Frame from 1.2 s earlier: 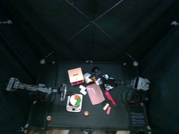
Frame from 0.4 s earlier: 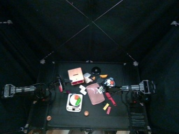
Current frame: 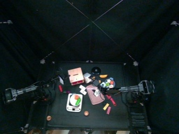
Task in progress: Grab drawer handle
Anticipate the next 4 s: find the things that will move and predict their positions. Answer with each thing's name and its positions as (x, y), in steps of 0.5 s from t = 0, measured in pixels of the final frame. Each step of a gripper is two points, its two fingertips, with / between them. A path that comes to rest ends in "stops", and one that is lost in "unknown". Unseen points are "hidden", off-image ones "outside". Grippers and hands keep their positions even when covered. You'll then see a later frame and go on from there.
robot's left gripper: (70, 76)/(70, 76) (69, 70)/(71, 71) (71, 67)/(73, 67) (74, 66)/(76, 67) (73, 69)/(75, 70) (73, 71)/(75, 71) stops
robot's right gripper: (92, 91)/(96, 86) (85, 91)/(87, 87) (80, 89)/(82, 86) (78, 88)/(80, 84) (77, 87)/(80, 83) (76, 85)/(79, 82) (75, 85)/(79, 81) stops

